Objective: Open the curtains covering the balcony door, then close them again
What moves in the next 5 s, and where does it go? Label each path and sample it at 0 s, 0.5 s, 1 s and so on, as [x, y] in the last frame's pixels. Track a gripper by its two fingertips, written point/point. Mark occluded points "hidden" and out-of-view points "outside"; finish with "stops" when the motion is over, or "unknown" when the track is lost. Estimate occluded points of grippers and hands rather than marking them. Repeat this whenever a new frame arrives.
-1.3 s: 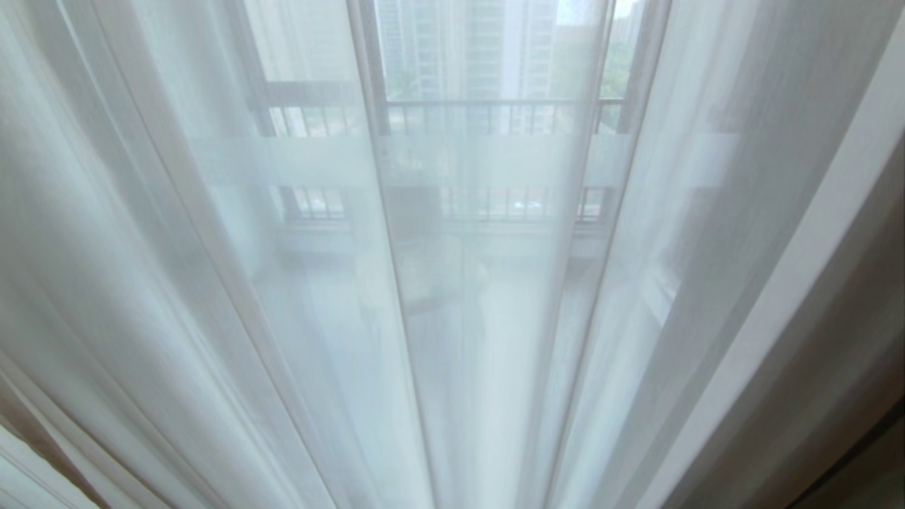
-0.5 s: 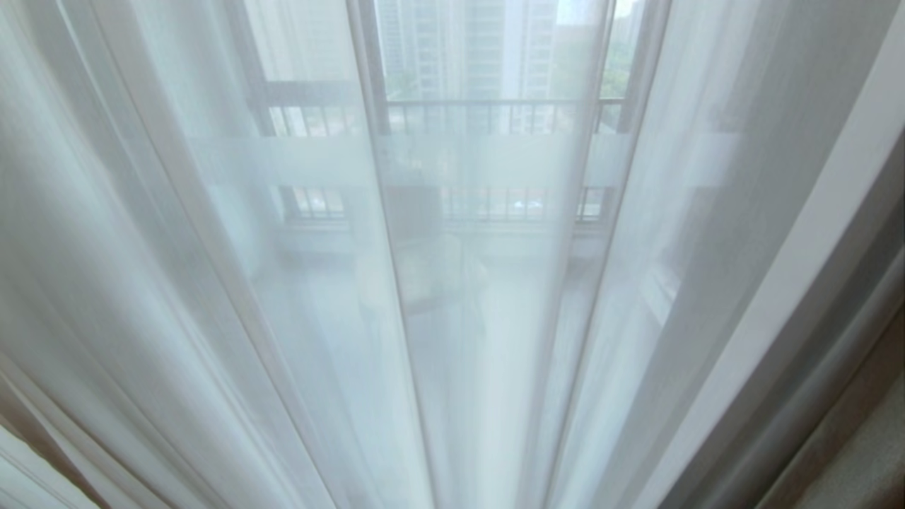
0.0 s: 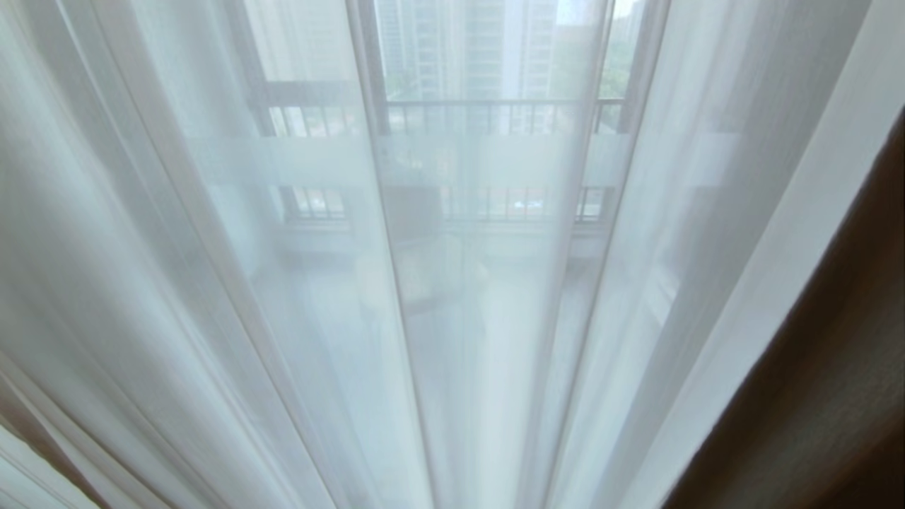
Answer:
brown curtain panel: [829, 379] [808, 344] [787, 308] [768, 280] [755, 278] [741, 275] [727, 270] [705, 264] [698, 262] [710, 265] [752, 276]
robot's right gripper: outside outside [798, 72]/[802, 70] [727, 93]/[731, 90] [671, 122]/[674, 119] [631, 132]/[634, 128] [582, 126]/[585, 121] [517, 137]/[520, 132] [505, 138]/[507, 133] [598, 40]/[602, 35] [660, 26]/outside

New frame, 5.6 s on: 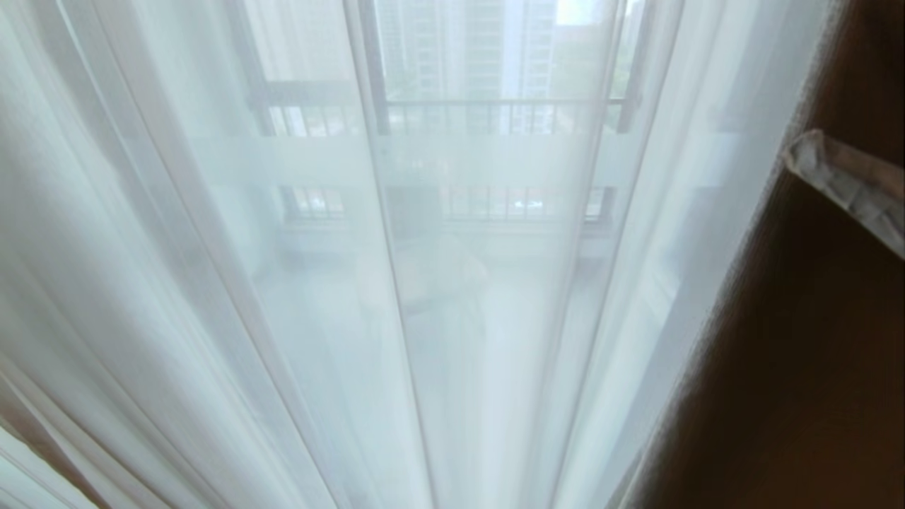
brown curtain panel: [810, 311] [777, 280] [693, 255] [603, 242] [536, 237] [492, 240] [475, 244] [467, 247] [462, 249] stops
robot's right gripper: [771, 147]/outside outside outside outside outside outside outside outside stops

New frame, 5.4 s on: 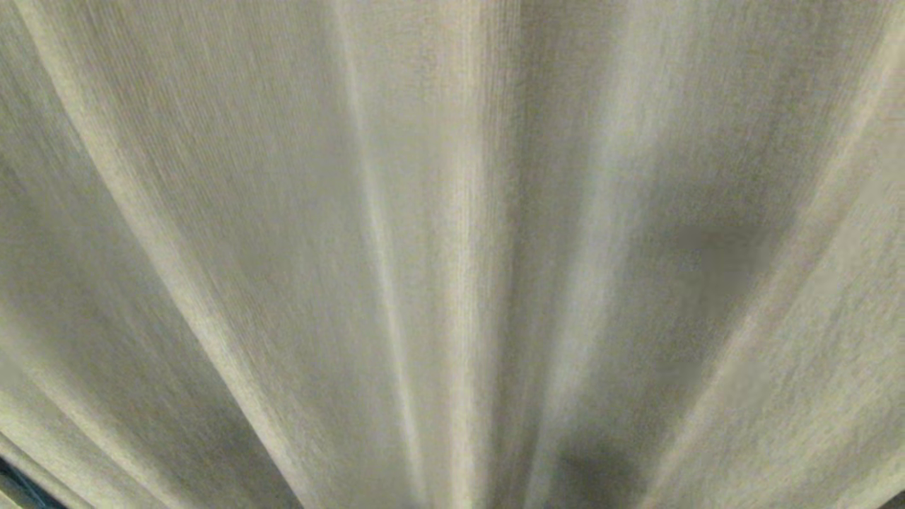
brown curtain panel: [455, 253] [457, 252] [457, 252] [457, 251] [461, 250] [470, 246] [492, 241] [536, 238] [611, 243] [693, 252] [736, 264]
brown curtain panel: [11, 496] [17, 494] [14, 495] [19, 491] [33, 477] [52, 454] [75, 410] [104, 324] [160, 274] [241, 256] [286, 249]

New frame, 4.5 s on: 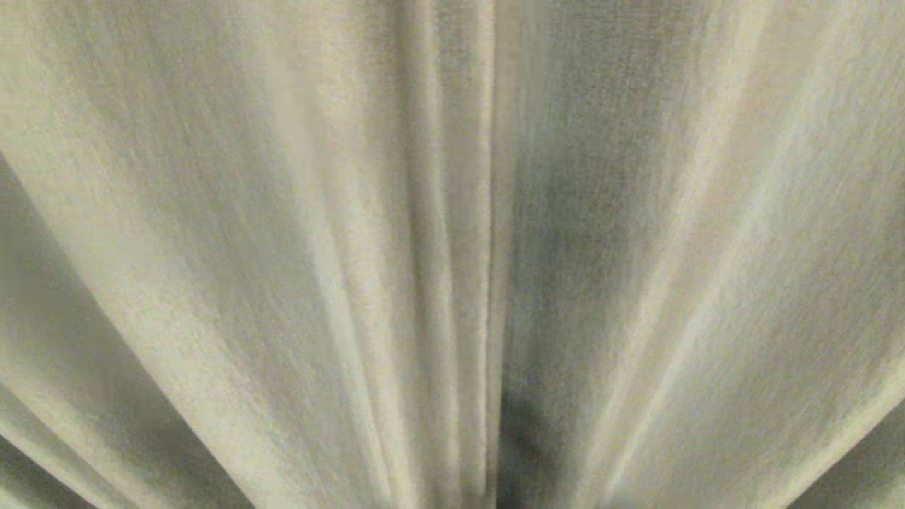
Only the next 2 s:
brown curtain panel: [699, 253] [739, 265] [747, 267] stops
brown curtain panel: [246, 255] [288, 249] [297, 247] stops

